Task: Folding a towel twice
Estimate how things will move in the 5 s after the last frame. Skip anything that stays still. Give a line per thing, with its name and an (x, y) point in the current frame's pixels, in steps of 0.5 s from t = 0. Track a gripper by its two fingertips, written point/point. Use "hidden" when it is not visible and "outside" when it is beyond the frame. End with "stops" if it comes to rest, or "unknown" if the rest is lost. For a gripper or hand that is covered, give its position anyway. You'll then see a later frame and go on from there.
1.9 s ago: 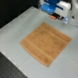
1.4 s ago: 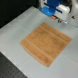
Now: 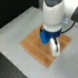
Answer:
gripper: (50, 42)/(53, 53) (50, 53)/(51, 65) (50, 55)/(51, 67) (48, 57)/(49, 68) (47, 59)/(48, 71) (47, 60)/(49, 71) (48, 59)/(49, 71) (49, 59)/(50, 70) (48, 59)/(49, 70) (47, 60)/(48, 70) (47, 62)/(48, 68)

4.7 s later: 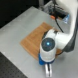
tan towel: (46, 44) (46, 44) (46, 44) (46, 43) (47, 41) (47, 39) (48, 38) (49, 37) (50, 36) (51, 36) (51, 36)
gripper: (47, 61)/(48, 70) (47, 63)/(47, 66) (47, 64)/(47, 64) (48, 62)/(48, 63) (53, 55)/(53, 55) (56, 44)/(56, 45) (57, 41)/(57, 42) (61, 37)/(61, 38) (65, 36)/(65, 36) (67, 37)/(67, 37) (68, 36)/(68, 36)

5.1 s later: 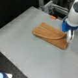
gripper: (68, 35)/(68, 36) (70, 34)/(70, 34) (70, 34)/(70, 36) (70, 33)/(70, 39) (70, 28)/(70, 36) (69, 28)/(71, 36) (65, 34)/(70, 42) (64, 42)/(67, 52) (64, 44)/(67, 54) (63, 42)/(65, 51) (63, 42)/(65, 52)

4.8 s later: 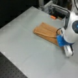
tan towel: (52, 35) (52, 35) (52, 36) (53, 36) (53, 35) (52, 34) (51, 32) (49, 31) (48, 30) (46, 29) (44, 29)
gripper: (63, 42)/(65, 51) (63, 43)/(65, 52) (62, 44)/(65, 53) (63, 47)/(63, 49) (63, 47)/(63, 48) (60, 36)/(61, 36) (56, 30)/(57, 31) (53, 28)/(54, 28) (48, 26)/(49, 26) (42, 27)/(42, 27) (38, 27)/(39, 27)

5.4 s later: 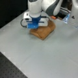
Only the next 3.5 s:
gripper: (36, 29)/(37, 29) (35, 32)/(36, 32) (35, 33)/(37, 33) (32, 32)/(40, 33) (31, 31)/(40, 31) (32, 28)/(41, 28) (35, 24)/(43, 25) (42, 22)/(51, 23)

